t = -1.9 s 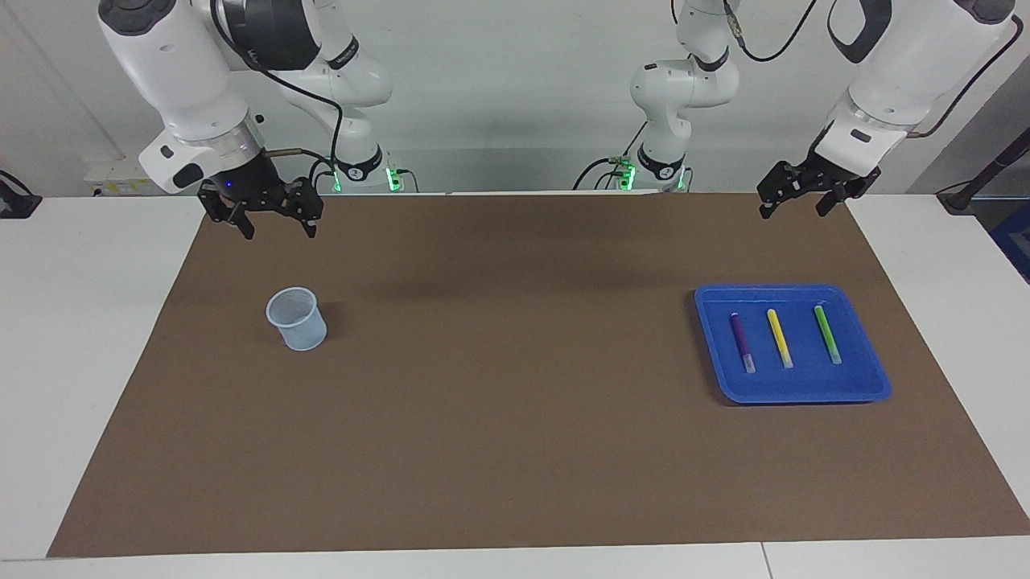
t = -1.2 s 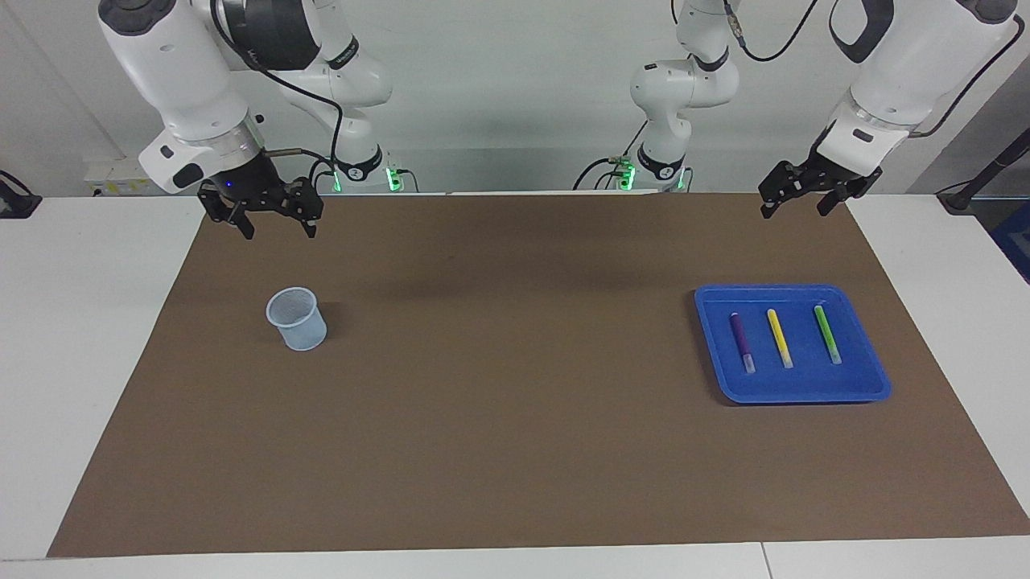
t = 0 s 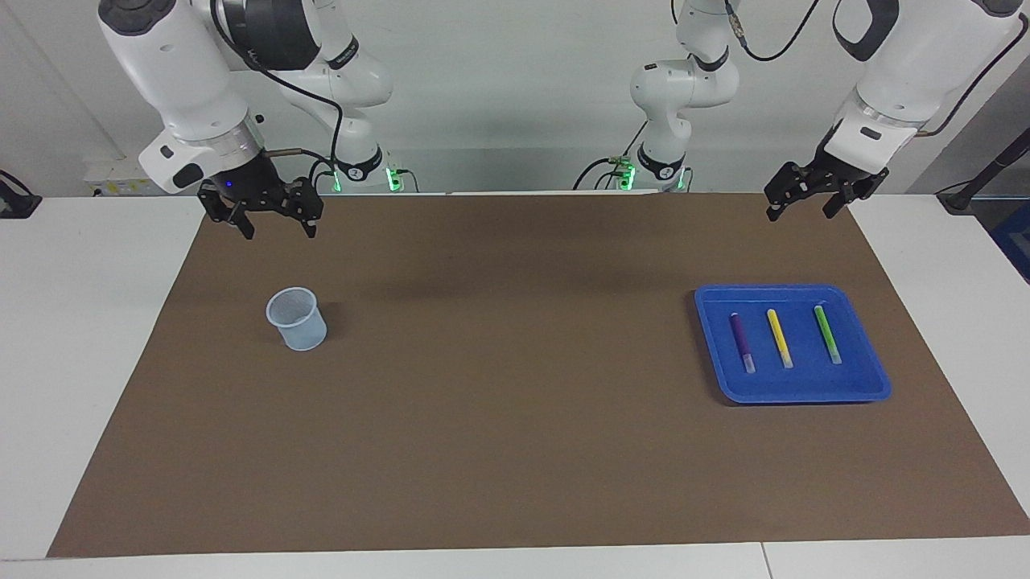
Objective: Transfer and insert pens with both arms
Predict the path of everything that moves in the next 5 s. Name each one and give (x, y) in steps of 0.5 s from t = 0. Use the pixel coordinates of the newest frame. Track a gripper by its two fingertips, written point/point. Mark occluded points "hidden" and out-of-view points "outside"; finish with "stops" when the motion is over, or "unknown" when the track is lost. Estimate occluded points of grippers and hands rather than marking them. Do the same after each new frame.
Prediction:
robot's left gripper: (775, 216)/(827, 213) (782, 217)/(834, 212) (787, 226)/(836, 220) (767, 244)/(814, 238) (754, 266)/(799, 260) (747, 295)/(789, 289) (739, 320)/(780, 313) (729, 340)/(765, 334) (728, 346)/(760, 341) (735, 350)/(752, 347) (739, 350)/(746, 349)

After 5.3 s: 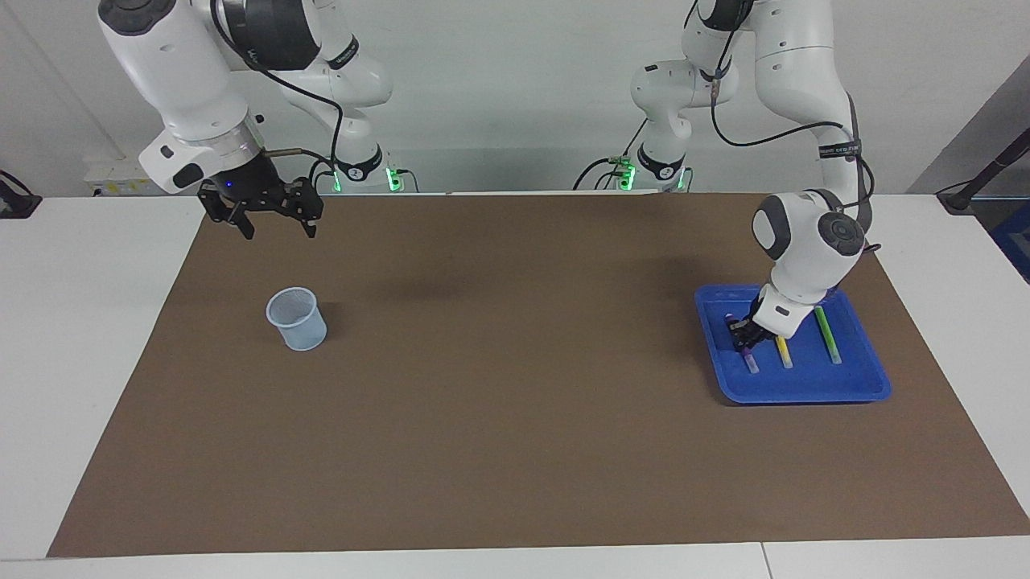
purple pen: (742, 343) (747, 334) (756, 310) (756, 286) (740, 265) (717, 245) (677, 232) (633, 220) (620, 212) stops
robot's left gripper: (739, 350)/(746, 349) (743, 342)/(750, 341) (754, 314)/(762, 313) (755, 291)/(761, 288) (752, 268)/(755, 263) (719, 252)/(719, 246) (673, 239)/(673, 233) (632, 227)/(631, 221) (622, 222)/(621, 215) stops
robot's right gripper: (253, 235)/(311, 234) (253, 235)/(311, 234) (253, 235)/(311, 234) (276, 232)/(334, 228) (336, 246)/(392, 234) (382, 246)/(436, 232) (454, 243)/(500, 231) (540, 230)/(582, 218) (589, 204)/(629, 196) (593, 210)/(623, 203) (605, 211)/(614, 209)

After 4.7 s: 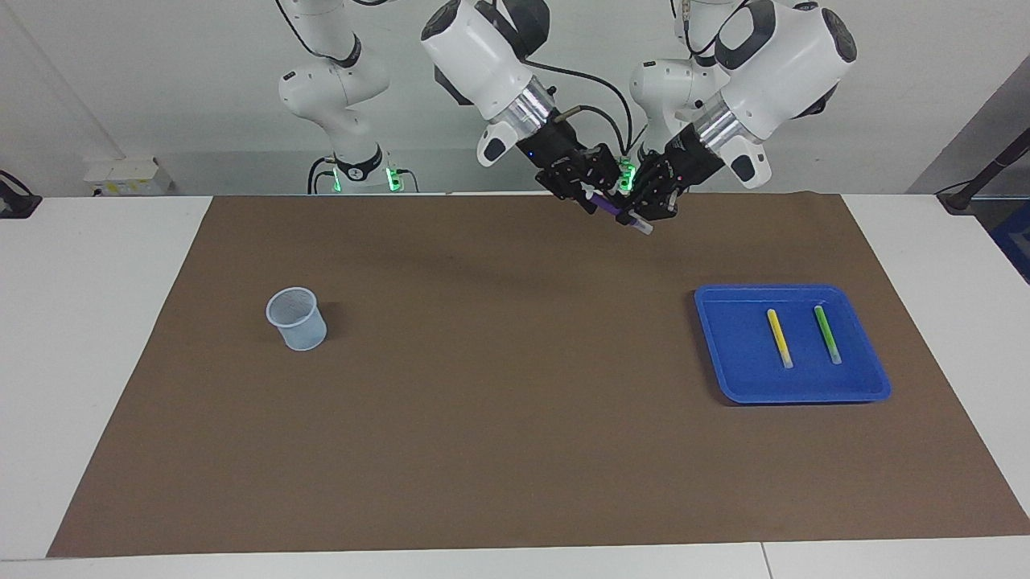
purple pen: (618, 211) (618, 211) (613, 213) (575, 226) (532, 240) (425, 253) (333, 265) (292, 289) (296, 311) (300, 325) (299, 330)
robot's left gripper: (622, 222)/(620, 215) (622, 222)/(621, 215) (622, 222)/(620, 214) (628, 230)/(624, 205) (641, 232)/(639, 208) (694, 219)/(702, 206) (737, 218)/(753, 211) (778, 235)/(803, 233) (791, 291)/(818, 290) (787, 323)/(814, 322) (778, 347)/(804, 346)
robot's right gripper: (596, 211)/(621, 205) (605, 211)/(614, 209) (605, 211)/(614, 209) (599, 214)/(607, 212) (527, 243)/(536, 241) (419, 265)/(429, 261) (322, 270)/(333, 266) (272, 296)/(282, 291) (289, 299)/(298, 294) (274, 304)/(316, 284) (269, 305)/(316, 283)

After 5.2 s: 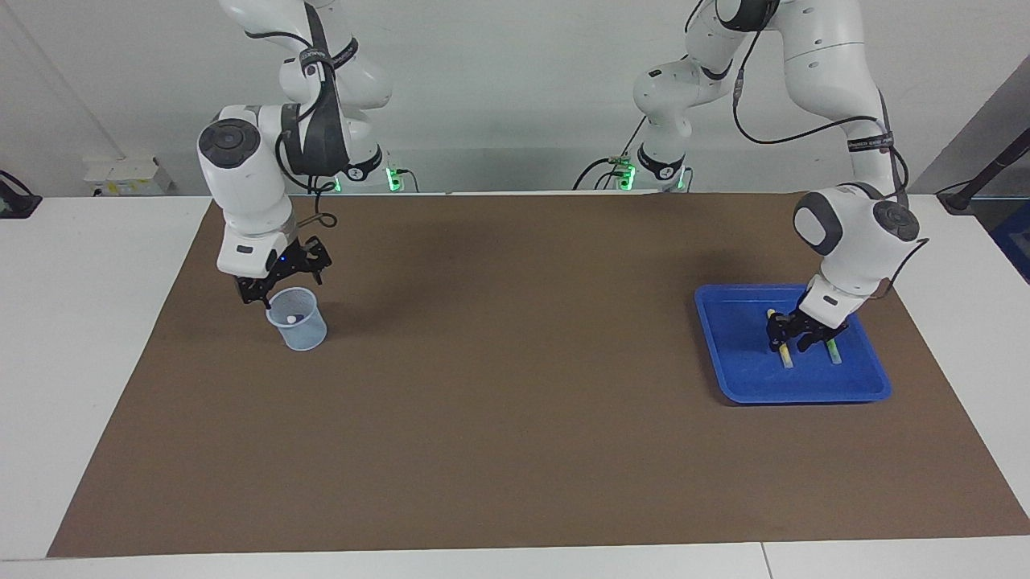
yellow pen: (781, 338) (781, 338) (779, 336) (780, 324) (772, 302) (738, 270) (701, 245) (649, 220) (635, 207) stops
robot's left gripper: (775, 350)/(801, 349) (778, 354)/(793, 354) (781, 352)/(788, 352) (784, 341)/(791, 341) (775, 318)/(782, 315) (751, 288)/(753, 283) (715, 261)/(713, 254) (661, 236)/(659, 229) (646, 220)/(644, 214) stops
robot's right gripper: (270, 305)/(316, 283) (282, 305)/(329, 283) (304, 301)/(352, 283) (336, 293)/(382, 281) (356, 286)/(400, 280) (392, 274)/(433, 271) (441, 259)/(474, 257) (521, 228)/(557, 222) (585, 194)/(624, 178) (597, 190)/(635, 173) (617, 200)/(645, 187)

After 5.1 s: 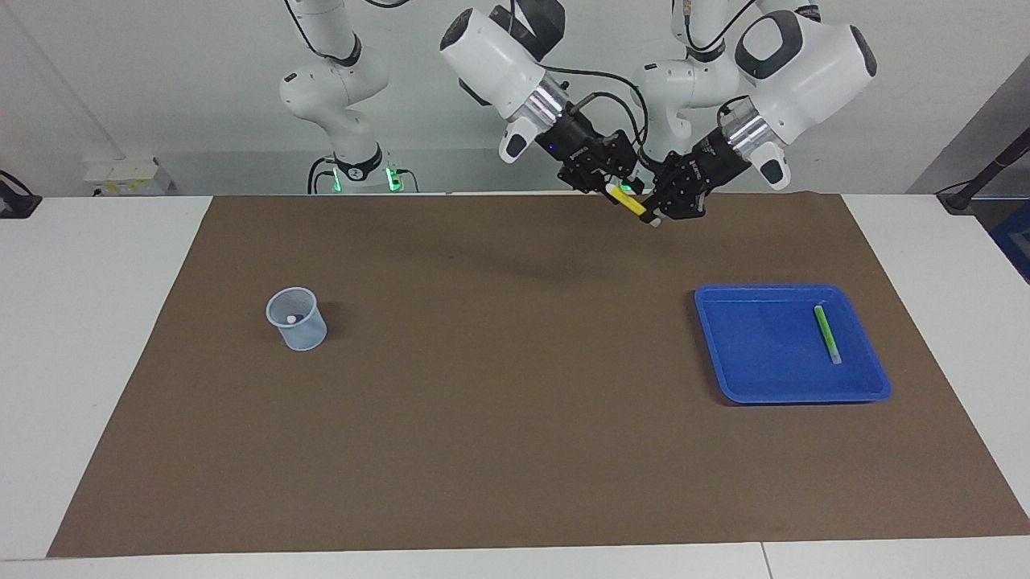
yellow pen: (633, 204) (634, 206) (634, 208) (614, 220) (566, 244) (433, 270) (318, 288) (290, 305) (299, 326) stops
robot's left gripper: (644, 220)/(642, 214) (647, 221)/(644, 214) (650, 228)/(642, 206) (656, 231)/(644, 200) (673, 222)/(681, 206) (751, 221)/(771, 214) (792, 238)/(818, 234) (814, 286)/(841, 284) (826, 323)/(855, 322) (821, 348)/(852, 347) (821, 347)/(842, 346)
robot's right gripper: (620, 201)/(643, 191) (626, 203)/(634, 199) (624, 205)/(632, 202) (615, 212)/(623, 208) (557, 240)/(566, 237) (431, 272)/(441, 269) (286, 283)/(296, 278) (282, 290)/(292, 285) (279, 297)/(299, 287) (266, 295)/(314, 271) (351, 277)/(400, 259)

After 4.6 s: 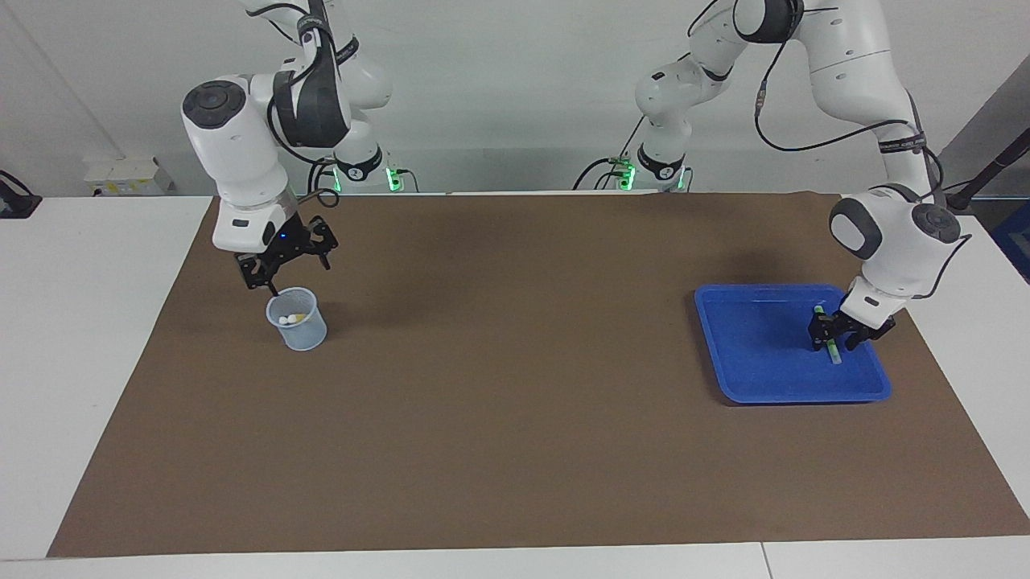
green pen: (827, 335) (826, 335) (822, 330) (814, 321) (798, 298) (771, 271) (734, 242) (691, 216) (658, 199) (648, 196) (647, 196)
robot's left gripper: (819, 348)/(850, 347) (824, 347)/(837, 346) (825, 343)/(833, 342) (818, 336)/(825, 334) (805, 311)/(811, 308) (778, 283)/(781, 278) (743, 253)/(742, 247) (697, 228)/(695, 222) (661, 211)/(659, 204) stops
robot's right gripper: (277, 293)/(324, 269) (369, 271)/(417, 256) (422, 259)/(467, 251) (448, 254)/(491, 251) (481, 250)/(519, 246) (523, 240)/(558, 236) (563, 229)/(593, 224) (596, 212)/(629, 203) (611, 201)/(644, 193) (624, 195)/(654, 186) (633, 197)/(650, 192)

